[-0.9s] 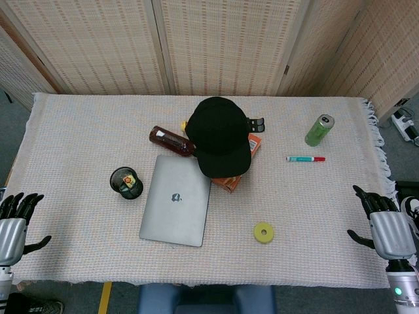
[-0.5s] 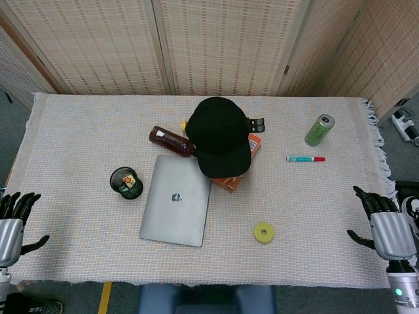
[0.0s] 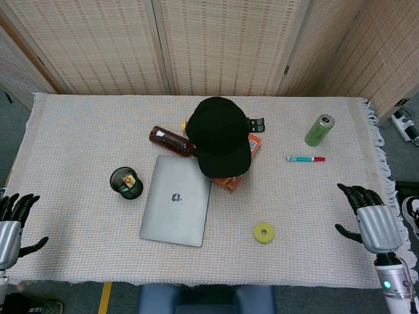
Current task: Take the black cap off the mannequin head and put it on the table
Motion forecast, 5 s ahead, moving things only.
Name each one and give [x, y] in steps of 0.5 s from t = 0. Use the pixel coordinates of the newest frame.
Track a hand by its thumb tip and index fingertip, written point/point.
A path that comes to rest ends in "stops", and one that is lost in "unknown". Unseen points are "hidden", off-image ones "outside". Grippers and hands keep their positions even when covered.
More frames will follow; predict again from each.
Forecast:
black baseball cap: [219, 137] [219, 137] [219, 137] [219, 137] [219, 137] [219, 136] [218, 130] [226, 101] [245, 84] [284, 121] [297, 158]
left robot hand: [47, 238]/[39, 197] [44, 241]/[35, 200] [43, 239]/[34, 197] [41, 237]/[32, 195] [40, 236]/[29, 194] [39, 235]/[28, 193] [42, 234]/[31, 192] [44, 233]/[34, 191] [46, 232]/[36, 190] [51, 231]/[42, 189] [54, 232]/[46, 190]
right robot hand: [336, 225]/[338, 184] [296, 205]/[289, 169] [273, 189]/[266, 160] [253, 177]/[245, 155] [243, 174]/[236, 155] [240, 172]/[234, 154] [241, 162]/[236, 144] [246, 129]/[244, 113] [262, 111]/[264, 95] [301, 144]/[302, 133] [308, 181]/[306, 171]

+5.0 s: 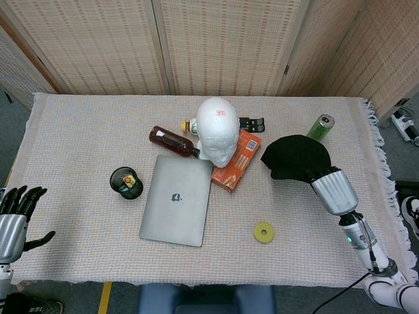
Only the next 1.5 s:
black baseball cap: [297, 158] [285, 164] [286, 175] [286, 175]
right robot hand: [308, 181]/[306, 171] [290, 188]/[286, 176] [288, 210]/[282, 164] [321, 223]/[317, 179]

